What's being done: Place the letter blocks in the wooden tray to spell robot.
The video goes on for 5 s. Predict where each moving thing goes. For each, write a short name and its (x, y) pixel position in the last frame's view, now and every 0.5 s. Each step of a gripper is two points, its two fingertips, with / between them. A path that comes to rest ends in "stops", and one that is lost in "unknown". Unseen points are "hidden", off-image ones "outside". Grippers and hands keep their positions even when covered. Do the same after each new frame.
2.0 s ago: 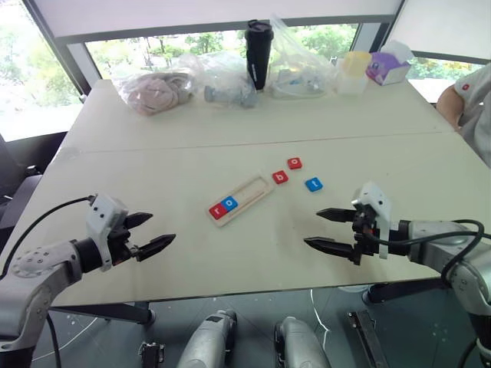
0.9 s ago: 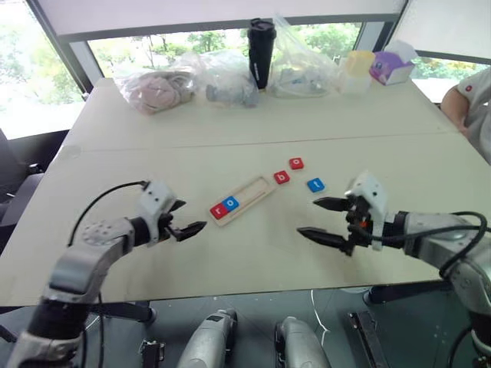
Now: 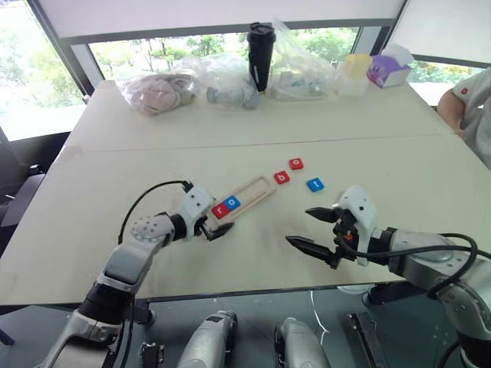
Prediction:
wooden tray: (242, 200) (245, 202) (243, 208) (245, 221) (245, 220) (241, 220) stops
red letter r block: (220, 211) (226, 212) (219, 213) (217, 218) (218, 217) (213, 218) (211, 218) stops
blue letter o block: (232, 203) (237, 204) (233, 208) (235, 217) (235, 216) (230, 217) (229, 217) stops
red letter b block: (280, 177) (280, 177) (280, 177) (280, 177) (279, 177) (276, 176) (277, 175) (297, 168) (308, 203) (296, 219) (294, 221)
red letter o block: (295, 163) (295, 163) (295, 163) (295, 163) (294, 163) (289, 163) hidden (288, 162) stops
left gripper: (216, 200)/(235, 223) (217, 202)/(236, 225) (215, 204)/(224, 228) (219, 205)/(217, 234) (214, 195)/(214, 225) (182, 163)/(196, 190) (167, 156)/(190, 180) (186, 163)/(206, 190) (219, 184)/(234, 214) (224, 192)/(238, 221) (213, 204)/(224, 238)
right gripper: (305, 211)/(285, 237) (305, 210)/(286, 236) (310, 211)/(291, 235) (315, 211)/(294, 233) (308, 199)/(286, 219) (280, 168)/(259, 181) (280, 167)/(262, 178) (300, 162)/(287, 170) (313, 199)/(298, 203) (303, 212)/(280, 215) (305, 213)/(290, 233)

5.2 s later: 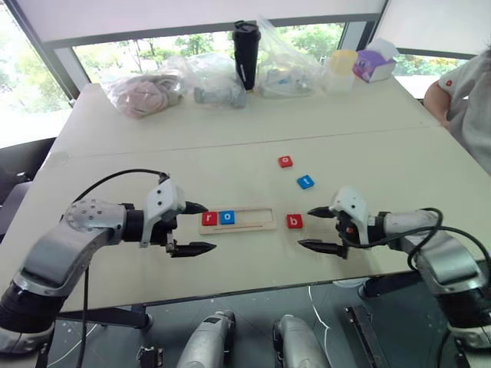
red letter b block: (295, 222) (291, 221) (260, 214) (240, 213) (237, 216) (236, 216) (238, 212) (239, 210) stops
left gripper: (208, 210)/(216, 246) (205, 212)/(215, 248) (186, 209)/(199, 241) (177, 207)/(191, 236) (180, 207)/(195, 236) (183, 206)/(198, 235) (186, 205)/(202, 234) (187, 204)/(201, 233) (185, 206)/(199, 235) (186, 211)/(200, 240) (190, 199)/(205, 227)
right gripper: (307, 213)/(298, 241) (297, 213)/(293, 233) (265, 207)/(262, 222) (244, 204)/(242, 220) (242, 207)/(240, 223) (240, 207)/(238, 223) (264, 162)/(254, 183) (261, 166)/(252, 192) (245, 194)/(240, 224) (244, 189)/(237, 218) (262, 175)/(251, 195)

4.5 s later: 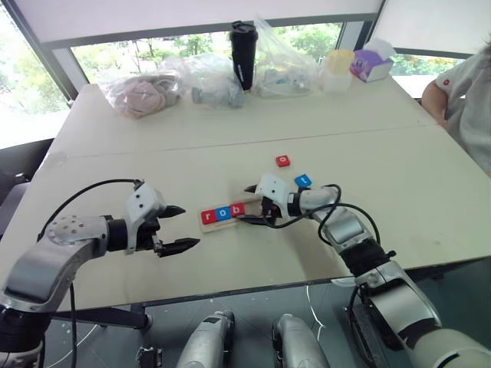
red letter o block: (284, 161) (284, 161) (284, 161) (284, 161) (289, 152) (298, 174) (302, 217) (297, 222) (298, 221) (298, 220) (288, 214)
left gripper: (186, 211)/(200, 240) (190, 199)/(205, 227) (194, 186)/(210, 215) (196, 179)/(212, 206) (197, 181)/(214, 210) (204, 184)/(220, 214) (216, 190)/(228, 220) (214, 196)/(223, 229) (212, 207)/(216, 244) (215, 214)/(219, 253) (204, 212)/(212, 247)
right gripper: (244, 189)/(237, 218) (262, 175)/(251, 195) (279, 161)/(264, 172) (291, 152)/(273, 156) (296, 147)/(282, 153) (305, 170)/(292, 176) (309, 212)/(293, 217) (309, 211)/(293, 226) (311, 208)/(303, 239) (296, 208)/(299, 242) (285, 200)/(287, 226)

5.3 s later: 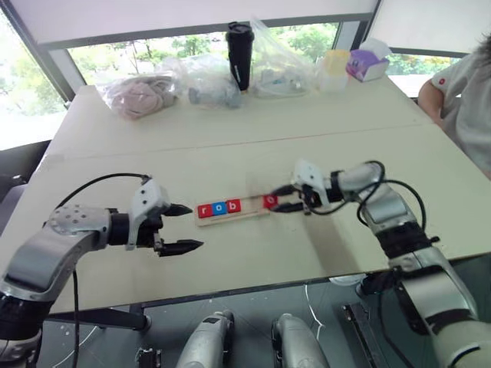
red letter o block: (270, 201) (246, 199) (248, 201) stops
blue letter t block: hidden hidden hidden hidden (299, 180) (301, 181) (310, 189) (305, 215) (298, 225) (299, 226) (288, 209)
left gripper: (193, 211)/(204, 243) (188, 202)/(201, 232) (190, 203)/(204, 234) (191, 202)/(205, 232) (204, 172)/(221, 202) (206, 185)/(220, 215) (205, 190)/(220, 220) (207, 188)/(219, 219) (208, 192)/(218, 225) (206, 198)/(214, 236) (200, 200)/(210, 236)
right gripper: (272, 193)/(271, 209) (246, 192)/(245, 208) (248, 192)/(247, 209) (255, 163)/(252, 192) (324, 169)/(302, 179) (305, 176)/(285, 186) (315, 184)/(300, 191) (310, 210)/(295, 215) (304, 211)/(292, 226) (306, 202)/(304, 235) (290, 196)/(288, 221)

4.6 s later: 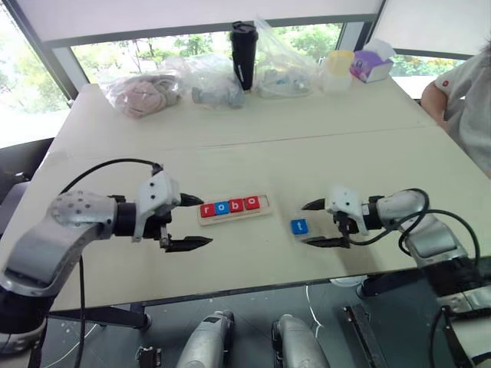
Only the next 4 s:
blue letter t block: (299, 226) (285, 205) (270, 193) (263, 202) (260, 201) (258, 201) stops
left gripper: (204, 202)/(213, 240) (199, 199)/(210, 235) (195, 197)/(206, 231) (193, 200)/(206, 232) (194, 199)/(209, 232) (195, 198)/(210, 230) (196, 198)/(211, 228) (192, 194)/(208, 224) (188, 190)/(205, 220)
right gripper: (302, 209)/(301, 241) (287, 193)/(285, 216) (271, 185)/(271, 202) (264, 194)/(265, 209) (261, 193)/(261, 208) (261, 183)/(261, 202) (265, 164)/(263, 192) stops

